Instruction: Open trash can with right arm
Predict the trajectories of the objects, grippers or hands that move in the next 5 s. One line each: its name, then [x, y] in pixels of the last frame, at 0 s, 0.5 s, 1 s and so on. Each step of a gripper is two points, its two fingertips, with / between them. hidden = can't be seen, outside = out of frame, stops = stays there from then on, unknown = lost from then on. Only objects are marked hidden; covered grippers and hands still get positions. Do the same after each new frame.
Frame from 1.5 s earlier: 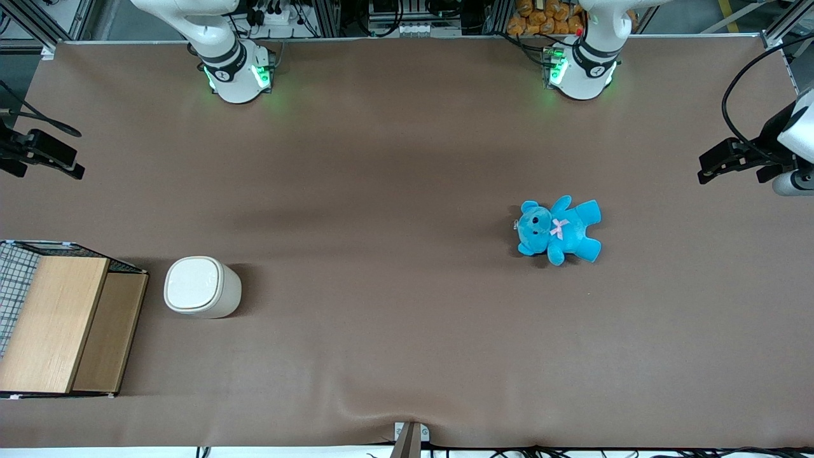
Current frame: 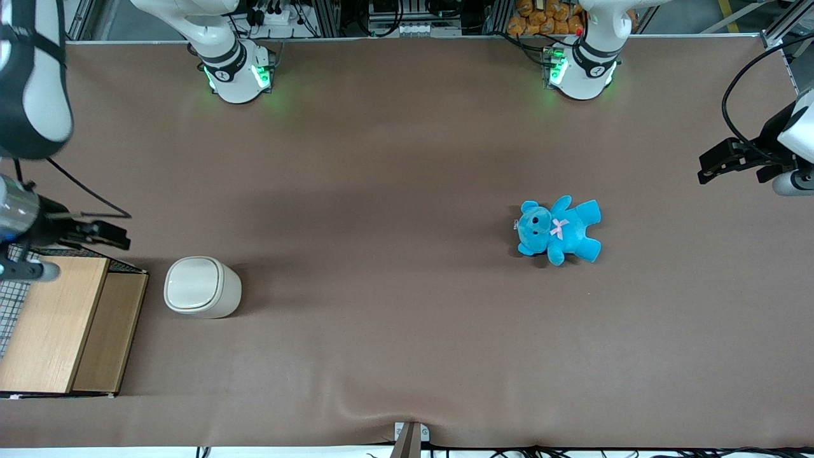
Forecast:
gripper: [83, 245]/[127, 245] [119, 265]/[137, 265] [149, 277]/[149, 277] [161, 285]/[161, 285] [167, 285]/[167, 285] [168, 284]/[169, 284] [171, 286]/[171, 286] [171, 288]/[172, 288] [172, 283]/[172, 283] [170, 268]/[170, 268] [158, 254]/[175, 254]

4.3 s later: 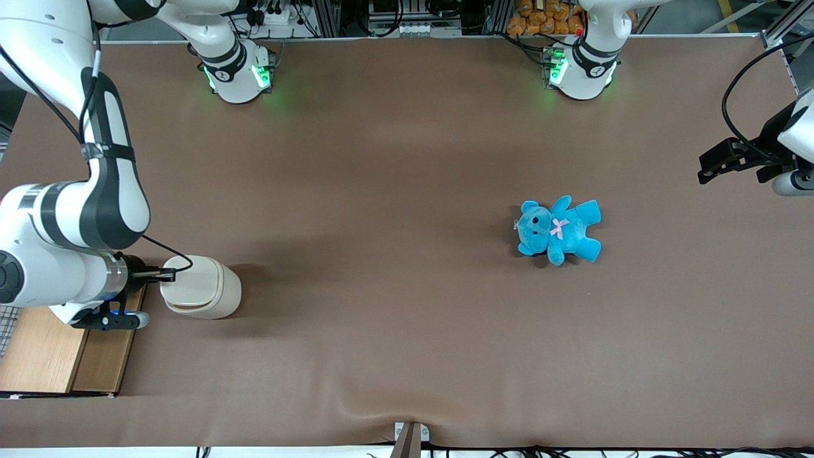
gripper: [170, 275]/[171, 275] [169, 259]/[173, 259] [134, 252]/[168, 252] [94, 238]/[140, 238] [51, 195]/[102, 194] [50, 173]/[101, 172] [42, 170]/[94, 170] [40, 167]/[93, 167] stops

